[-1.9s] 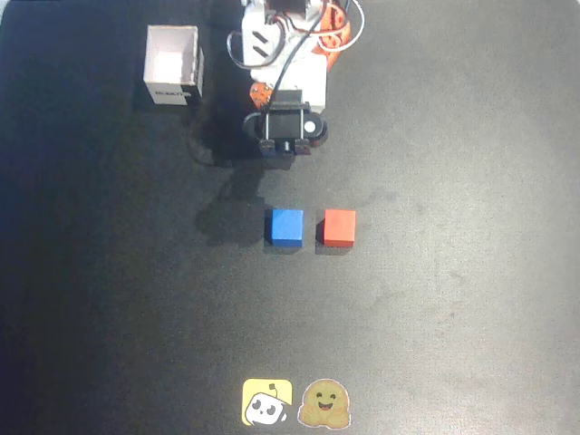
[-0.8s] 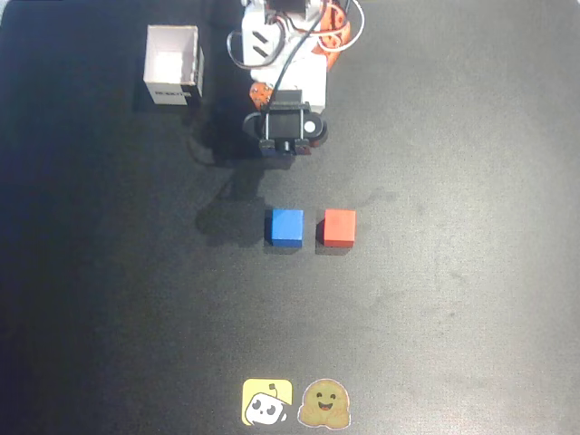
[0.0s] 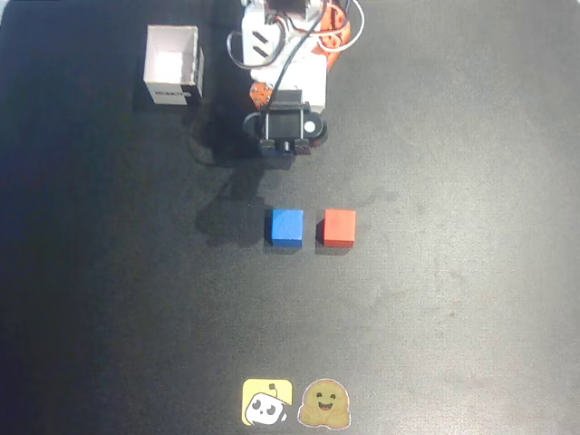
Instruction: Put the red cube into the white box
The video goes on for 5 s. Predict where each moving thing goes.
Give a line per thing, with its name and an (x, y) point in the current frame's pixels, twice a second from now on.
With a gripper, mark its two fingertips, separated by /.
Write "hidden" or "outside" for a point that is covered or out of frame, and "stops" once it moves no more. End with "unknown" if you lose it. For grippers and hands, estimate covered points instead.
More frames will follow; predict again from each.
gripper: (293, 151)/(293, 151) (292, 157)/(292, 157) (292, 160)/(288, 160) (324, 178)/(314, 178) (343, 199)/(324, 200) (357, 215)/(336, 217) (363, 225)/(335, 227) (361, 224)/(330, 225) (364, 227)/(334, 228) (366, 231)/(346, 232) (356, 224)/(338, 224)

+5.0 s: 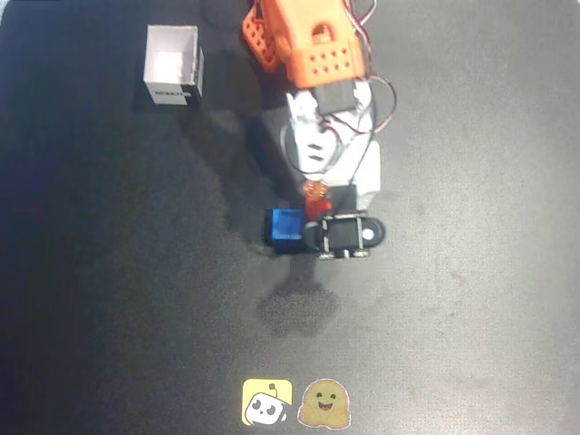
red cube: (334, 217) hidden hidden hidden (159, 58) (167, 41) (167, 41) (164, 41) hidden hidden (159, 53)
gripper: (356, 224)/(338, 224) (303, 218)/(283, 217) (231, 189)/(211, 185) (190, 143)/(170, 137) (169, 95)/(150, 86) (174, 62)/(156, 53) (181, 64)/(163, 54) (179, 62)/(162, 52) (178, 57)/(161, 46) (169, 56)/(151, 46) (160, 58)/(144, 46)

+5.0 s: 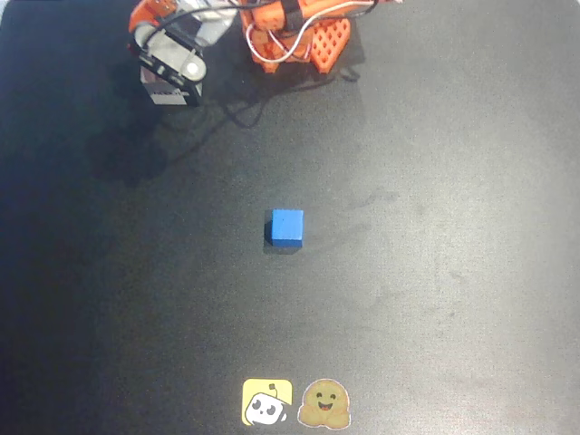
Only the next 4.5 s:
red cube: (159, 53) (158, 59) (160, 59) (162, 54) (170, 59) stops
gripper: (160, 58)/(144, 46) (171, 76)/(154, 65) (169, 69)/(153, 57) (175, 65)/(159, 53) (171, 58)/(141, 32) (166, 96)/(166, 96) (285, 175)/(284, 175) (303, 152)/(303, 152) stops

